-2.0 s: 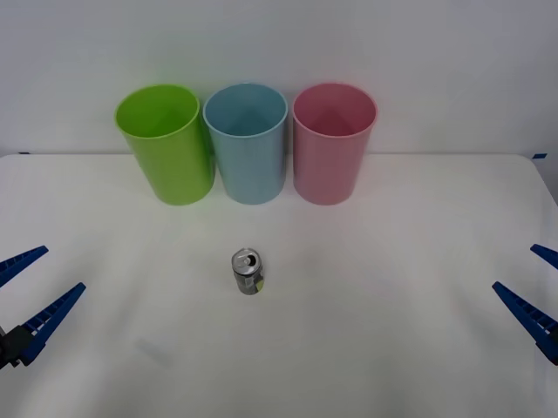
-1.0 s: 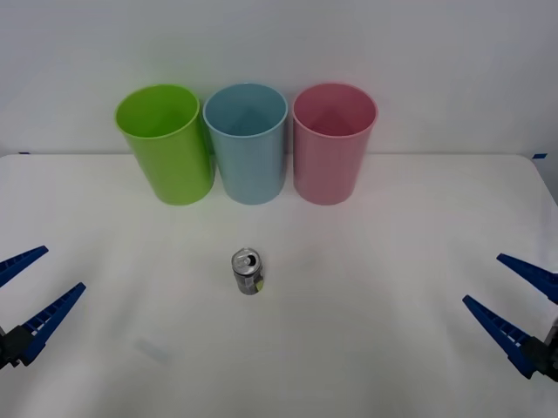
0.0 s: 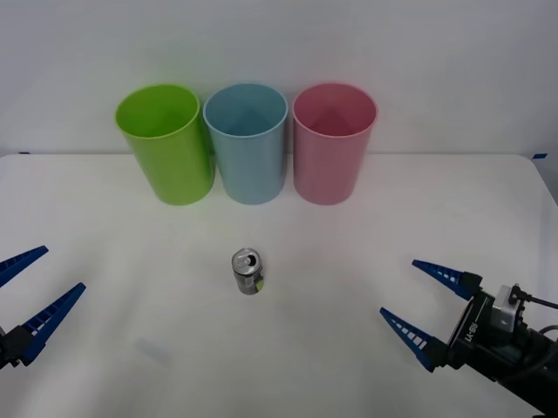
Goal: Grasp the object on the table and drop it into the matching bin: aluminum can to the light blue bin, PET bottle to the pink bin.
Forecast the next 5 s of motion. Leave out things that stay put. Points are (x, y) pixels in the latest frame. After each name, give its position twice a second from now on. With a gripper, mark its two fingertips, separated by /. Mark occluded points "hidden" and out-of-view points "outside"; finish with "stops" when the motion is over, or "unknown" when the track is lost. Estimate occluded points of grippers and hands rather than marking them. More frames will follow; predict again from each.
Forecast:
silver aluminum can: (248, 271) (248, 271) (248, 271) (248, 271) (248, 271) (248, 271) (248, 271) (247, 271) (248, 266) (266, 246) (283, 219)
robot's right gripper: (387, 307)/(416, 263) (341, 314)/(370, 271) (299, 308)/(332, 267) (266, 300)/(299, 261) (242, 288)/(274, 251) (223, 285)/(256, 248) (225, 282)/(251, 252) (236, 267)/(239, 264) (234, 262)/(237, 259) (253, 240)/(255, 237) (270, 209)/(273, 206)

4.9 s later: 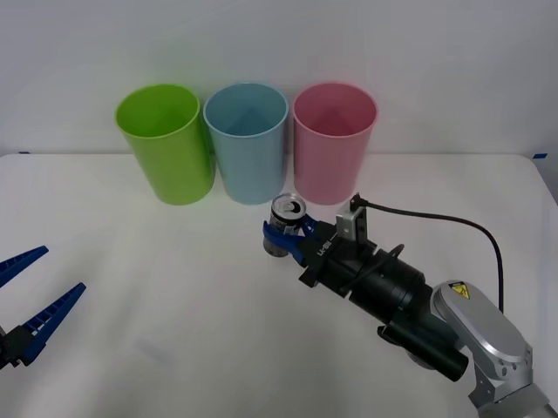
silver aluminum can: (284, 226) (275, 179) (266, 132) (258, 91) (251, 77) (245, 65) (244, 65) hidden hidden hidden hidden
robot's right gripper: (269, 215)/(272, 212) (264, 167)/(267, 164) (256, 113)/(260, 111) (243, 72)/(247, 71) (239, 54)/(243, 54) (234, 53)/(238, 53) (223, 56)/(251, 53) (212, 62)/(264, 56) (224, 84)/(275, 72) (240, 120)/(289, 98) (270, 168)/(317, 136)

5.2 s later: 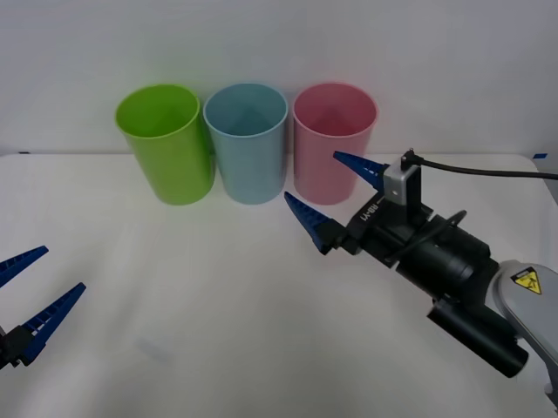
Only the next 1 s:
robot's right gripper: (291, 193)/(335, 157) (343, 243)/(380, 199) (389, 278)/(424, 233)

